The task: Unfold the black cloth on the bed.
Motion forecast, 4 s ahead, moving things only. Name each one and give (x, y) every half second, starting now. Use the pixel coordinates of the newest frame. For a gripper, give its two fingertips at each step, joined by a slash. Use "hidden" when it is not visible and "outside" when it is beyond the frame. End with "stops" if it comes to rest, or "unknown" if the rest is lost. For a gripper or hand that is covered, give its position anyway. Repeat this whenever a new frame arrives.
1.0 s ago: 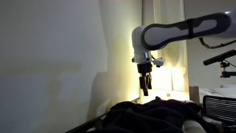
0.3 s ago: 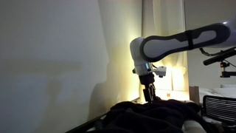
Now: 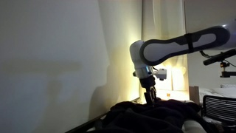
black cloth: (152, 117) (152, 117) (152, 113) (155, 112) (159, 111) (162, 111) (164, 112) (164, 114) (163, 116)
gripper: (156, 103)/(154, 111) (157, 105)/(156, 109) (153, 86)/(153, 86) (155, 82)/(155, 82) (162, 79)/(162, 79) (164, 79)/(164, 80) (170, 79)/(169, 79) (163, 79)/(160, 81) (161, 80)/(160, 81)

